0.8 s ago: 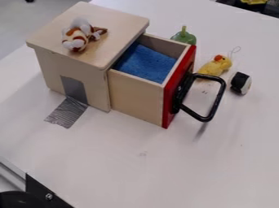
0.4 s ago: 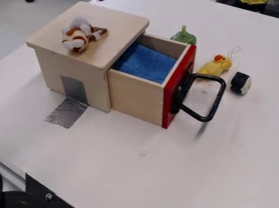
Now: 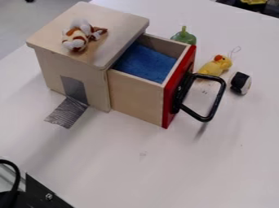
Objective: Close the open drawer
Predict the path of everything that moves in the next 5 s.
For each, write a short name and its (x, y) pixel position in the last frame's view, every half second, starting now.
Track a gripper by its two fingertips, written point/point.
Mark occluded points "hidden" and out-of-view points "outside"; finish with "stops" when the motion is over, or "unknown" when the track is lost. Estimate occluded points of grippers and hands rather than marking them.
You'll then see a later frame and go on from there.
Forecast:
wooden drawer with red front and black handle: (152, 79) (152, 79) (152, 79) (152, 79) (152, 79) (146, 78) (140, 77) (129, 74) (113, 70) (101, 66) (101, 66)
black robot gripper: outside (215, 19)/(247, 35) (236, 72)/(266, 96) (226, 87)/(254, 112) (210, 101)/(238, 127) (200, 105)/(220, 123) (189, 108)/(202, 118) (173, 107)/(182, 115) (153, 104)/(162, 111) (134, 105)/(144, 112) (138, 83)/(161, 97)

